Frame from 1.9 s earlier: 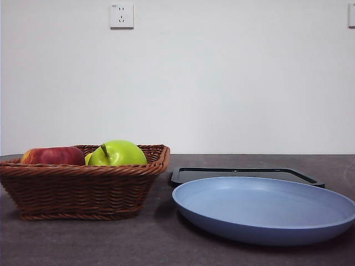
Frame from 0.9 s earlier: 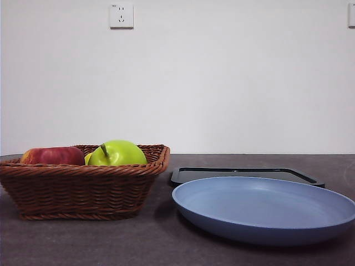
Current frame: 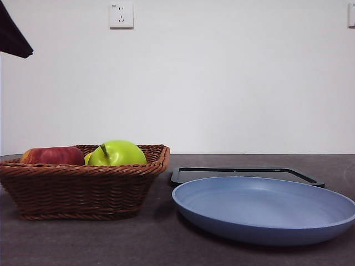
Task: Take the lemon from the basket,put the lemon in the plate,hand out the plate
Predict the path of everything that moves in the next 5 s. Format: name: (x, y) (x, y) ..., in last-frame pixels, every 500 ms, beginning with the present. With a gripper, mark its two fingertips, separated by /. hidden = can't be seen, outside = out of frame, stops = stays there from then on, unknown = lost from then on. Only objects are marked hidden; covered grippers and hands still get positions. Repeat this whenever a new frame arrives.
yellow lemon: (103, 165) (103, 165) (103, 165) (103, 165) (103, 165) (103, 165) (153, 85) (255, 38) (279, 105) (277, 114) (257, 131)
blue plate: (265, 211) (265, 210) (269, 200) (277, 156) (279, 130) (278, 126) (276, 126) (270, 120) (275, 129) (274, 140) (259, 152)
left gripper: (33, 52)/(27, 57) (45, 38)/(17, 70) (45, 39)/(16, 72) (67, 51)/(34, 80) (100, 109)/(69, 123) (114, 157)/(91, 159) (165, 78)/(139, 87) (277, 31)/(233, 46) (305, 106)/(252, 108) (292, 100)/(234, 108) (151, 9)/(141, 6)
right gripper: outside (321, 192)/(332, 204) (333, 189)/(341, 199) (347, 149)/(351, 159) (353, 123)/(354, 134) (353, 120)/(354, 131) (352, 121)/(354, 131) (346, 119)/(353, 128) (353, 124)/(354, 134) outside (329, 144)/(336, 151)

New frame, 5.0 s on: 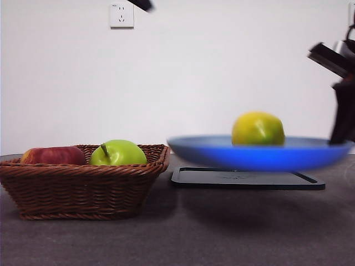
yellow lemon: (258, 131) (230, 132) (241, 160) stops
blue plate: (260, 153) (233, 140) (244, 169) stops
right gripper: (331, 144)/(338, 151) (279, 139)/(285, 140) (290, 163)/(295, 167) (294, 104)/(298, 106) (296, 70)/(299, 70) outside outside outside outside outside outside

